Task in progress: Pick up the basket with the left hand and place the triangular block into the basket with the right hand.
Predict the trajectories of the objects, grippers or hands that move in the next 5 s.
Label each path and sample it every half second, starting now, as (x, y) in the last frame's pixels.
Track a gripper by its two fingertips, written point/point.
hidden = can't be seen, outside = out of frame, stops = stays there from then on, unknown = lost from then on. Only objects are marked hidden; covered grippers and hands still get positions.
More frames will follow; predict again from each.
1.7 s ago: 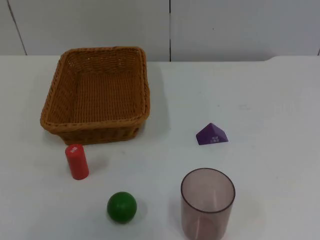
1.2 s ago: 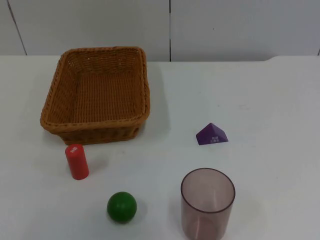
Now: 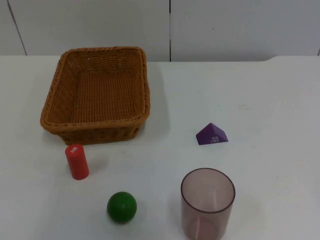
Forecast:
brown wicker basket: (98, 95) (98, 95) (98, 95) (98, 95) (98, 95) (98, 95) (100, 94) (101, 94) (102, 92) (95, 66) (105, 56)
robot's left gripper: outside outside outside outside/(33, 38) (33, 67)/(72, 60) (51, 94)/(86, 85) (55, 99)/(89, 91) (67, 105)/(75, 104) (69, 100)/(74, 99) (57, 73)/(63, 71) (66, 59)/(72, 55)

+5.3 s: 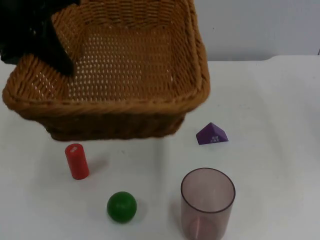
brown wicker basket: (113, 63) (127, 64) (127, 63) (127, 61) (129, 58) (130, 57) (130, 57) (140, 59) (155, 62) (173, 70) (182, 74)
purple triangular block: (211, 135) (211, 135) (211, 135) (211, 135) (211, 135) (211, 135) (229, 128) hidden hidden hidden (194, 26)
robot's left gripper: (65, 72)/(72, 69) (75, 73)/(82, 70) (75, 73)/(82, 70) (75, 73)/(82, 70) (76, 70)/(83, 66) (76, 70)/(83, 66) (77, 70)/(83, 66) (77, 70)/(83, 66) (83, 65)/(90, 62) (121, 80)/(127, 77) (124, 83)/(130, 80)
robot's right gripper: outside outside (260, 112)/(276, 85) (221, 127)/(226, 98) (211, 154)/(216, 126) (211, 146)/(215, 130) (212, 137)/(219, 131) (270, 102)/(282, 101) outside outside (186, 29)/(202, 24)

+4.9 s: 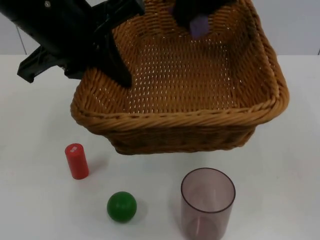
brown wicker basket: (182, 74) (182, 76) (183, 78) (182, 79) (182, 75) (185, 69) (191, 86) (176, 102) (173, 109) (173, 114) (173, 117)
purple triangular block: (192, 22) (203, 46) (211, 61) (213, 63) (212, 60) (212, 55) (216, 78) (199, 95) (194, 102) (194, 107) (194, 111)
robot's left gripper: (124, 83)/(130, 80) (124, 84)/(131, 81) (124, 85)/(131, 81) (124, 86)/(131, 82) (124, 83)/(131, 80) (128, 77)/(134, 73) (147, 90)/(153, 88) (137, 108)/(142, 106) (136, 119)/(141, 117) (136, 123)/(141, 121) (125, 133)/(157, 118)
robot's right gripper: (187, 20)/(203, 15) (195, 46)/(211, 40) (189, 53)/(222, 40) (182, 20)/(228, 3) outside outside outside outside stops

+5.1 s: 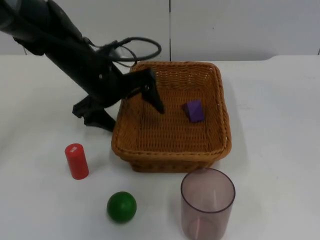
robot's left gripper: (123, 128)/(159, 112) (73, 46)/(117, 41) outside outside outside outside outside outside outside outside outside

